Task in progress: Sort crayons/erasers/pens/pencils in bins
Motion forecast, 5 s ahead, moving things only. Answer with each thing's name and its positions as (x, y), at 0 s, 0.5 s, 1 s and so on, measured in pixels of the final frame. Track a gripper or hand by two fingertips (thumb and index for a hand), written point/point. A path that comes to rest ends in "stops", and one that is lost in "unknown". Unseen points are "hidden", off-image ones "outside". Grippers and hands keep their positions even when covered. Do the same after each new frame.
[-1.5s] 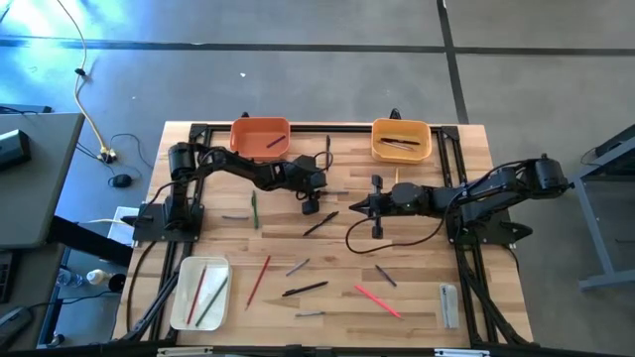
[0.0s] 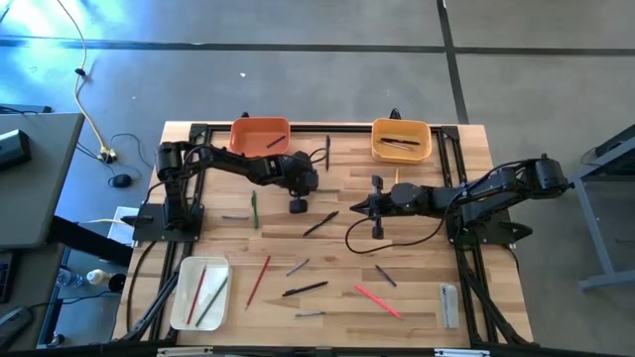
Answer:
gray crayon: (327, 190) (327, 190) (327, 190) hidden hidden (313, 165) stops
robot's left gripper: (315, 190)/(315, 190) (316, 186)/(316, 189) (320, 186)/(320, 193) (318, 191)/(318, 192) (310, 186)/(310, 186) (297, 169)/(297, 169) (304, 188)/(304, 188) (304, 187)/(304, 187) (296, 180)/(296, 180) stops
robot's right gripper: (350, 210)/(350, 210) (350, 209)/(350, 209) (350, 209)/(350, 209) (350, 210)/(350, 210) (350, 210)/(350, 210) (350, 210)/(350, 210) (347, 193)/(347, 193) (326, 163)/(326, 163) (326, 156)/(326, 155) (324, 164)/(325, 158) (321, 163)/(322, 157)

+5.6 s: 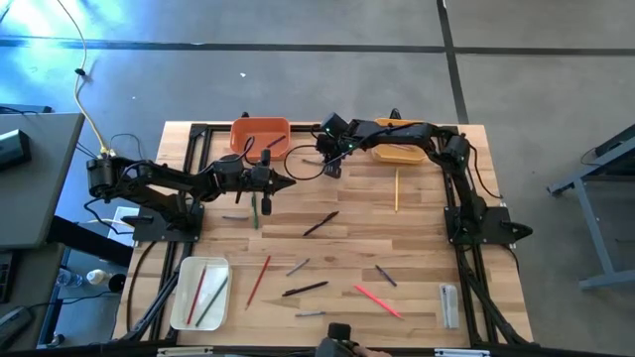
black pen: hidden hidden (327, 153) hidden (334, 150) (343, 149) hidden hidden hidden (393, 154) (393, 154)
hand on the right: (367, 355)/(354, 348) (370, 354)/(356, 344) (372, 353)/(358, 341) (375, 354)/(362, 341) (381, 355)/(370, 343) outside outside (461, 355)/(455, 346) (463, 355)/(457, 345) outside outside
robot's left gripper: (296, 182)/(296, 182) (296, 182)/(296, 182) (296, 182)/(296, 182) (296, 182)/(296, 182) (296, 183)/(296, 183) (296, 183)/(296, 183) (295, 184)/(295, 184) (295, 184)/(295, 184) (296, 186)/(296, 186) (306, 178)/(306, 178) (314, 168)/(314, 168)
robot's right gripper: (323, 163)/(324, 159) (325, 154)/(325, 154) (324, 160)/(324, 160) (329, 154)/(329, 152) (327, 155)/(332, 149) (340, 151)/(340, 150) (357, 135)/(357, 135) (396, 138)/(397, 137) (398, 145)/(399, 143) (397, 144)/(398, 142) (385, 147)/(385, 147)

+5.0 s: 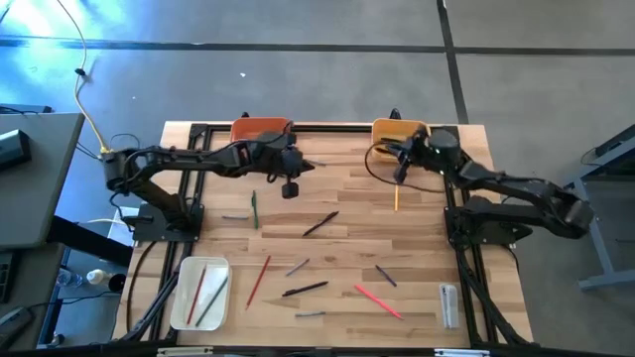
gray crayon: (314, 163) (314, 163) (314, 163) (314, 163) (314, 163) (314, 163) (314, 164) (310, 170) (310, 178) (308, 182) (307, 183)
hand on the left: outside (261, 355)/(269, 350) (257, 350)/(274, 335) (254, 347)/(271, 329) (250, 344)/(267, 324) (251, 343)/(266, 321) (254, 347)/(268, 330) (256, 350)/(272, 335) (261, 355)/(272, 347) stops
robot's left gripper: (314, 168)/(314, 168) (317, 166)/(317, 166) (318, 163)/(318, 165) (318, 156)/(317, 163) (315, 156)/(314, 162) (313, 158)/(312, 164) (311, 165)/(311, 166) (308, 168)/(308, 169) (307, 177)/(307, 177) (306, 183)/(306, 183) (306, 179)/(305, 183)
robot's right gripper: (385, 147)/(385, 147) (379, 170)/(379, 170) (376, 177)/(376, 177) stops

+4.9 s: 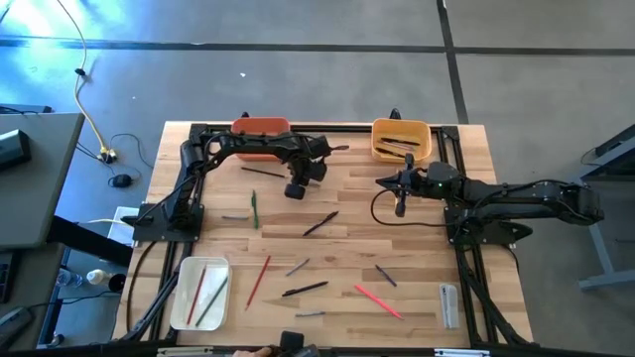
gray crayon: (308, 182) (306, 184) (307, 182) (309, 179) (307, 172) (292, 151) (275, 131) hidden hidden hidden hidden
hand on the left: (260, 355)/(271, 349) (256, 355)/(266, 346) (256, 355)/(266, 348) (255, 355)/(266, 350) (255, 355)/(266, 351) outside outside (165, 354)/(176, 335) (168, 352)/(180, 332) (168, 352)/(180, 332) (181, 355)/(194, 341)
robot's left gripper: (307, 181)/(306, 183) (301, 178)/(299, 184) (302, 180)/(301, 183) (302, 181)/(302, 181) (303, 173)/(303, 173) (283, 149)/(283, 149) (265, 134)/(265, 134) (261, 138)/(261, 138) (262, 143)/(262, 144) (262, 142)/(262, 145) (262, 132)/(263, 135)

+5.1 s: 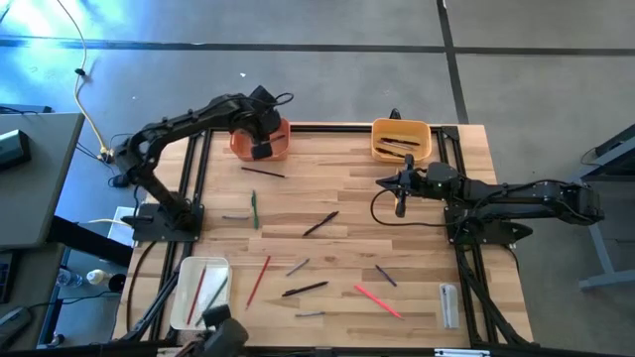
hand on the left: (184, 355)/(196, 343) outside outside outside outside outside outside outside (231, 355)/(240, 350) (229, 355)/(237, 351) outside
robot's left gripper: (267, 134)/(268, 136) (300, 163)/(300, 163) (306, 190)/(306, 190) (300, 215)/(300, 215) (287, 213)/(287, 213) (291, 179)/(291, 179) (290, 173)/(289, 180) (289, 172)/(288, 176) (287, 173)/(286, 178) stops
robot's right gripper: (376, 182)/(376, 182) (376, 182)/(376, 182) (375, 186)/(375, 186) (372, 199)/(372, 199) (369, 203)/(369, 203) stops

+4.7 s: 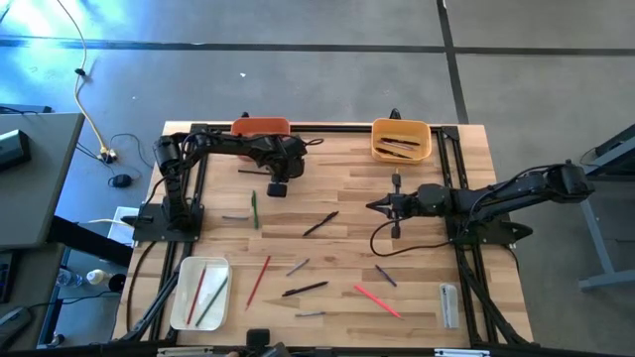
black pencil: (260, 173) (256, 178) (246, 194) (230, 240) (215, 278) (203, 300) stops
robot's left gripper: (285, 176)/(285, 178) (283, 175)/(283, 176) (275, 185)/(275, 185) (262, 222)/(262, 222) (243, 266)/(243, 266) (221, 271)/(221, 271) (220, 275)/(222, 276) (240, 254)/(242, 259) (284, 255)/(284, 255) (287, 243)/(287, 243) (286, 223)/(286, 223)
robot's right gripper: (366, 206)/(366, 206) (366, 206)/(366, 206) (366, 206)/(366, 206) (366, 206)/(366, 206) (366, 207)/(366, 207) (367, 207)/(367, 207) (367, 207)/(367, 207) (366, 206)/(366, 206) (367, 206)/(367, 206) (379, 201)/(379, 201) (395, 196)/(402, 192)

